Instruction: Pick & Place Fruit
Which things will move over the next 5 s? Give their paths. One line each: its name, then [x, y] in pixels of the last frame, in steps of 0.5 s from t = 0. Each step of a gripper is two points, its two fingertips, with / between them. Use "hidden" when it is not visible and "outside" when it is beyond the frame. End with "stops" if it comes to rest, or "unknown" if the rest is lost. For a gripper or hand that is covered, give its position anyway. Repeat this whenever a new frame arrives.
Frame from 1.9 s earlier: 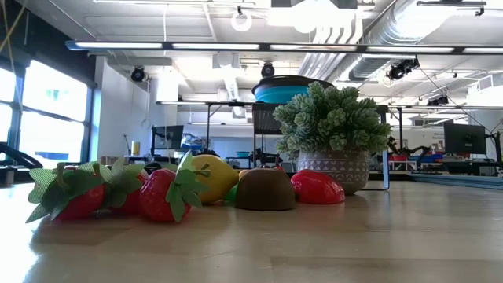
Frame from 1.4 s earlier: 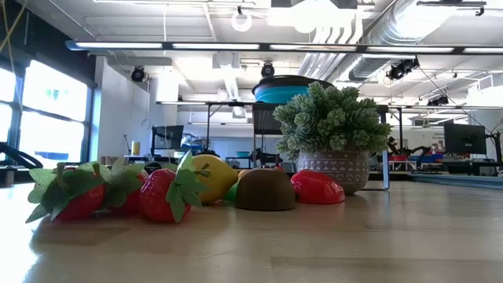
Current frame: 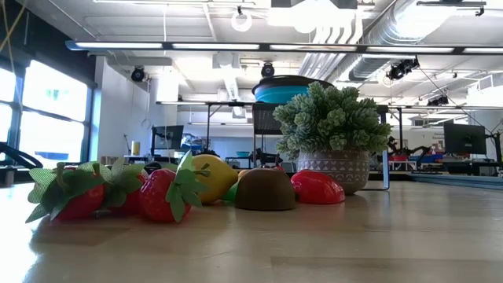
robot's left gripper: outside outside outside outside outside outside outside outside outside [160, 21]/[160, 21] [259, 34]/[259, 34]

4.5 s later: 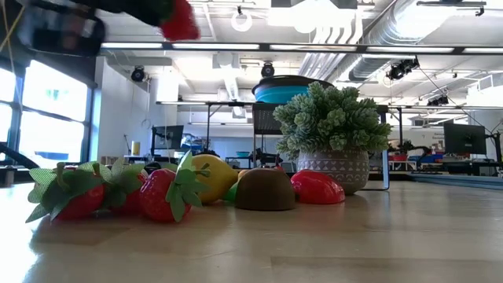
robot's left gripper: [160, 21]/[160, 21] [259, 34]/[259, 34] outside [278, 5]/[278, 5] outside outside outside outside outside outside outside

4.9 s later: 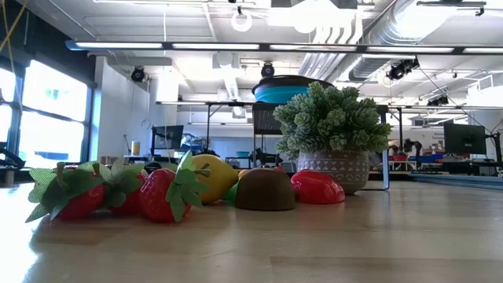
robot's left gripper: outside outside outside outside outside outside outside outside outside outside [233, 2]/outside
robot's right gripper: outside outside outside outside outside outside outside outside outside/[274, 2] [283, 43]/[289, 50] [285, 82]/[292, 88]

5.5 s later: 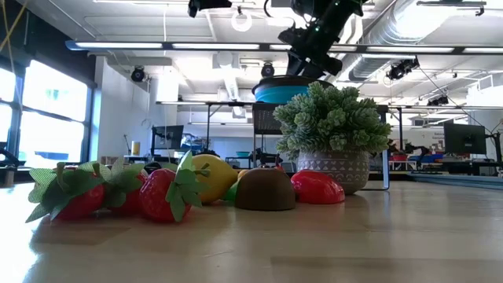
robot's left gripper: [232, 5]/outside [232, 5]/outside [230, 10]/[232, 2] [228, 13]/[231, 5] [225, 2]/outside outside outside [115, 8]/outside [150, 26]/[162, 14] [185, 41]/[194, 31] [198, 72]/[209, 62]
robot's right gripper: [287, 84]/[296, 90] [280, 47]/[288, 58] outside outside outside outside outside outside outside outside outside

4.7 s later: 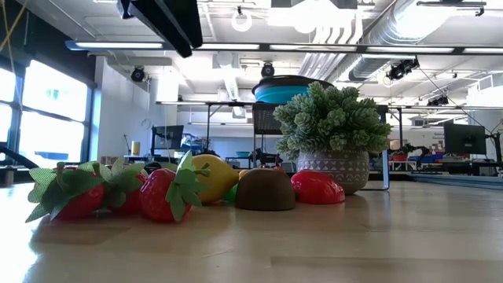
yellow lemon: [209, 179] [209, 179] [209, 179] [209, 179] [209, 179] [209, 179] [211, 180] [221, 181] [226, 181] [227, 181] [230, 181]
brown kiwi half: [265, 190] [265, 190] [265, 190] [265, 190] [265, 190] [267, 190] [272, 190] [277, 190] [278, 190] [281, 190] [284, 190]
robot's left gripper: [189, 55]/[199, 47] [204, 81]/[220, 66] [211, 113]/[227, 96] [205, 126]/[219, 109] [196, 128]/[205, 115] [195, 159]/[202, 157] [194, 177]/[199, 175] [200, 183]/[208, 180] [216, 182]/[237, 173] [215, 196]/[240, 191] [215, 195]/[241, 189]

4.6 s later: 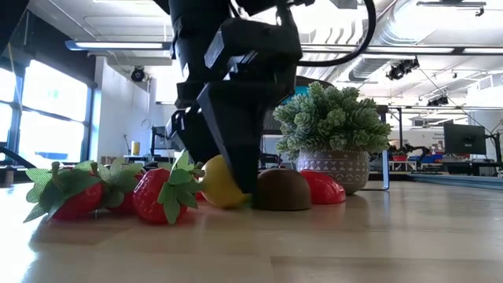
yellow lemon: [227, 182] [230, 181] [233, 181] [233, 176] [233, 131] [281, 20] [279, 27] [277, 33] [277, 43] [284, 65] [287, 75]
brown kiwi half: [281, 190] [285, 190] [289, 190] stops
robot's left gripper: [216, 194]/[242, 189] [216, 194]/[241, 189] [220, 193]/[240, 189] [217, 193]/[235, 188] [219, 151]/[233, 135] [271, 40]/[283, 6] [284, 6]/outside [276, 42]/[288, 30] [276, 47]/[285, 39] [284, 76]/[293, 67] [283, 83]/[293, 76]

